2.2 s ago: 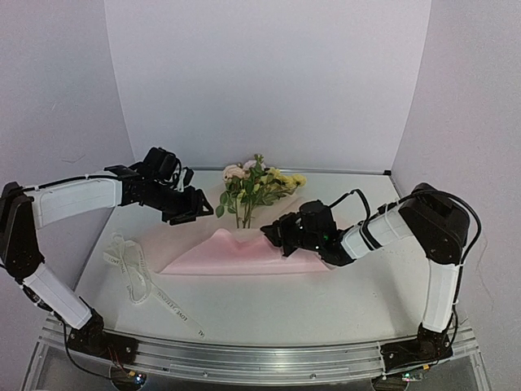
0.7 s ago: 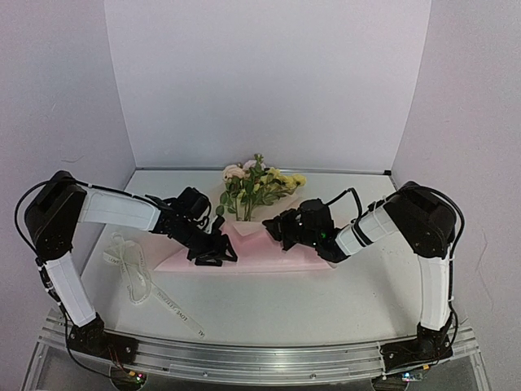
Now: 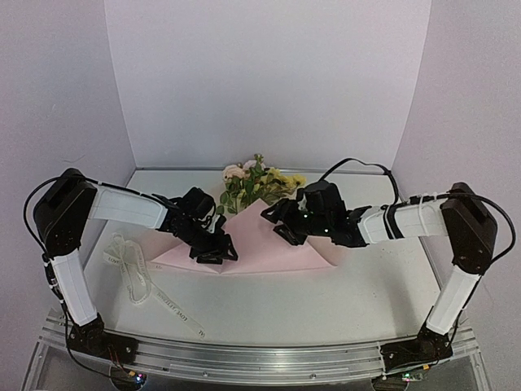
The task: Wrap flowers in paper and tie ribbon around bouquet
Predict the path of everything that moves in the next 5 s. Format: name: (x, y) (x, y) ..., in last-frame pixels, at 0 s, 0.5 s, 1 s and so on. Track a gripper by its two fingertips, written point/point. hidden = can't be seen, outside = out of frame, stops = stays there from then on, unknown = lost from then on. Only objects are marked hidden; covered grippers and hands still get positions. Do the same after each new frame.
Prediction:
left gripper: (222, 262)/(238, 259) (220, 262)/(235, 258) (215, 264)/(230, 260) (211, 266)/(225, 262) (210, 264)/(225, 260) (218, 261)/(233, 256) (236, 261)/(249, 256) (238, 260)/(251, 255) (238, 258)/(251, 253) (244, 255)/(257, 251) (255, 253)/(268, 249)
right gripper: (260, 213)/(274, 229) (243, 253)/(253, 259) (245, 260)/(252, 268) (247, 268)/(251, 276) (248, 272)/(251, 279) (250, 273)/(252, 280) (254, 269)/(255, 274) (269, 260)/(275, 265) (278, 257)/(287, 263) (296, 259)/(304, 267) (309, 260)/(315, 271)

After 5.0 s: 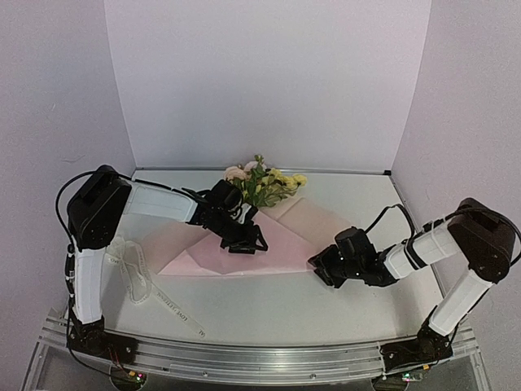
pink wrapping paper: (244, 235) (244, 235) (245, 235) (239, 233) (232, 232) stops
left gripper: (255, 253)/(268, 249) (256, 254)/(269, 251) (257, 255)/(269, 252) (258, 255)/(270, 252) (258, 255)/(270, 252) (264, 254)/(274, 251) (274, 255)/(283, 252) (277, 254)/(286, 251) (263, 252)/(272, 249) (216, 263)/(220, 261) (213, 270)/(217, 268)
right gripper: (308, 261)/(314, 271) (325, 258)/(333, 270) (331, 260)/(335, 265) (308, 238)/(310, 243) (288, 223)/(289, 230) (298, 239)/(297, 244) (301, 242)/(300, 246) (303, 239)/(301, 243) stops

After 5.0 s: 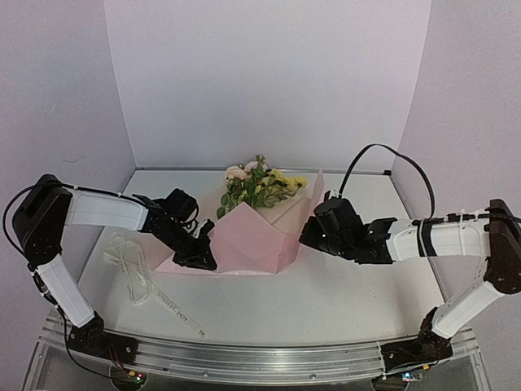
pink wrapping paper: (235, 231) (235, 231) (229, 231) (223, 231) (221, 233) (219, 233) (217, 233) (217, 233) (217, 233) (220, 234) (225, 236)
left gripper: (213, 270)/(217, 268) (212, 274)/(216, 271) (211, 272)/(215, 270) (211, 271)/(215, 269) (211, 270)/(215, 268) (209, 246)/(218, 242) (212, 209)/(225, 202) (217, 221)/(225, 217) (219, 223)/(224, 221) (223, 224)/(227, 221) (230, 228)/(235, 225)
right gripper: (300, 237)/(299, 241) (300, 238)/(299, 243) (274, 232)/(274, 236) (248, 225)/(249, 230) (229, 236)/(231, 241) (223, 240)/(225, 245) (221, 242)/(223, 247) (219, 241)/(223, 246) (224, 242)/(236, 249) (251, 241)/(262, 247) (265, 249)/(272, 256)

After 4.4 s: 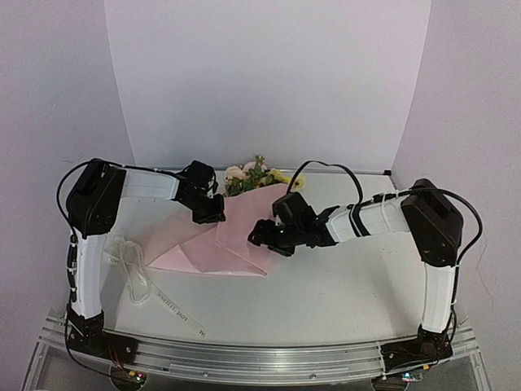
pink wrapping paper: (218, 233) (224, 235) (229, 238) (241, 245) (254, 256) (256, 258) (256, 258) (254, 258) (253, 258) (250, 257) (247, 255)
bunch of pink and yellow flowers: (255, 199) (260, 201) (264, 203) (273, 208) (283, 215) stops
left gripper: (221, 222)/(225, 220) (228, 227)/(233, 224) (235, 231)/(241, 229) (248, 239)/(253, 237) (260, 249)/(266, 246) (262, 251)/(268, 248) (255, 253)/(263, 249) (241, 256)/(251, 251) (227, 260)/(240, 253) (209, 285)/(222, 276) (193, 306)/(204, 293)
right gripper: (247, 239)/(259, 245) (261, 247)/(270, 253) (274, 256)/(280, 261) (294, 267)/(298, 273) (312, 277)/(316, 283) (302, 262)/(307, 269) (285, 251)/(290, 257) (275, 259)/(280, 264) (265, 267)/(269, 271) (258, 268)/(262, 272) (255, 266)/(259, 270)

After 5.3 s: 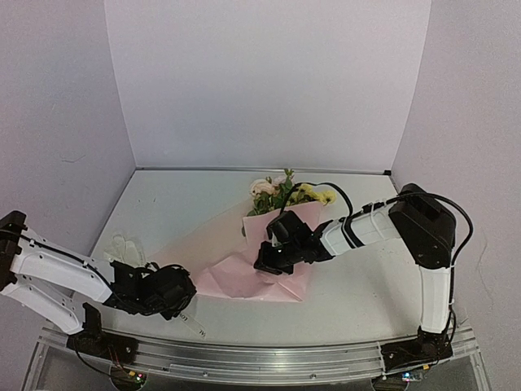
pink wrapping paper: (245, 255) (244, 255) (253, 252) (260, 250) (265, 251) (269, 251) (270, 251) (273, 251) (278, 250) stops
left gripper: (186, 305)/(196, 290) (181, 299)/(186, 288) (195, 288)/(198, 282) (211, 279)/(213, 276) (230, 274)/(232, 270) (249, 268)/(252, 264) (254, 268)/(257, 263) (268, 267)/(270, 263) (284, 268)/(287, 263) (289, 275)/(291, 270) (293, 282)/(295, 278)
right gripper: (254, 266)/(258, 270) (254, 266)/(258, 270) (254, 266)/(258, 270) (255, 265)/(259, 269) (256, 263)/(260, 267) (258, 262)/(262, 266) (267, 259)/(271, 263) (283, 263)/(288, 268) (292, 266)/(297, 272) (299, 260)/(306, 267) (306, 254)/(316, 262)

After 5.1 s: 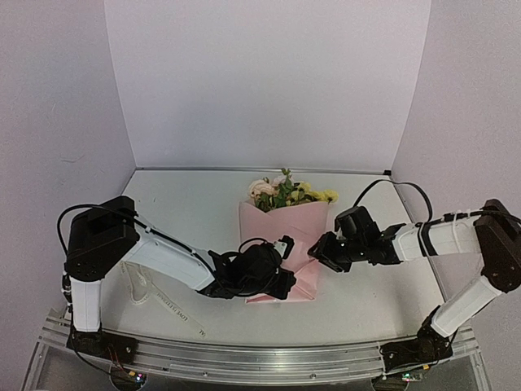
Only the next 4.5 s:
left gripper: (294, 284)/(296, 279) (288, 286)/(295, 276) (270, 288)/(277, 279) (261, 296)/(265, 291) (258, 297)/(262, 293) (257, 300)/(261, 297) (262, 301)/(266, 297) (266, 299)/(270, 296) (271, 294)/(275, 291) (289, 267)/(294, 265)

